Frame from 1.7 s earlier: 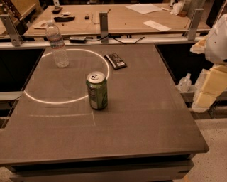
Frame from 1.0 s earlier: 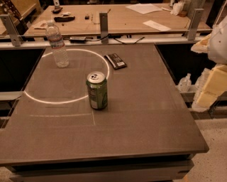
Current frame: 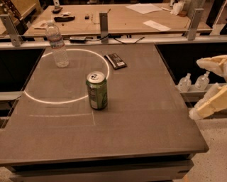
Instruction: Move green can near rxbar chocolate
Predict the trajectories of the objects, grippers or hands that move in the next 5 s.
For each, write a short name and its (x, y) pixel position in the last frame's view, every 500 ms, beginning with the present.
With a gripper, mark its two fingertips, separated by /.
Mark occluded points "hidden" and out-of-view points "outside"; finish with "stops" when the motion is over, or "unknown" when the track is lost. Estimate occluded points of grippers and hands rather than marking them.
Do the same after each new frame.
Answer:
white gripper with yellow fingers: (198, 62)/(192, 115) (189, 65)/(183, 115) (182, 68)/(177, 116) (175, 71)/(171, 119) (168, 74)/(166, 122) (150, 83)/(147, 129) (138, 85)/(133, 130) (129, 83)/(122, 126) (122, 80)/(111, 121) (110, 77)/(98, 116) (104, 75)/(92, 114)

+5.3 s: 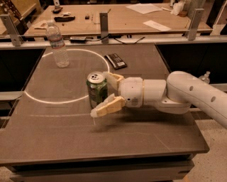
green soda can: (97, 91) (96, 92) (95, 93) (98, 86) (106, 82) (116, 77) (128, 75) (136, 74) (140, 74) (137, 68) (134, 60)
white gripper with yellow fingers: (103, 75)/(92, 114) (97, 79)/(88, 104) (95, 81)/(87, 98) (98, 75)/(90, 91) (106, 71)/(97, 86) (116, 67)/(107, 81) (129, 65)/(118, 77) (138, 64)/(126, 76) (142, 63)/(129, 76) (138, 58)/(126, 70) (135, 51)/(124, 60)

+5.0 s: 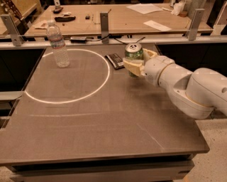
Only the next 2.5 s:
green soda can: (134, 60) (139, 59) (141, 59) (141, 61) (141, 64) (141, 66)
white gripper with yellow fingers: (135, 51)/(124, 60) (140, 50)/(128, 59) (143, 51)/(131, 58) (144, 52)/(131, 59) (144, 55)/(131, 61) (144, 57)/(131, 62)

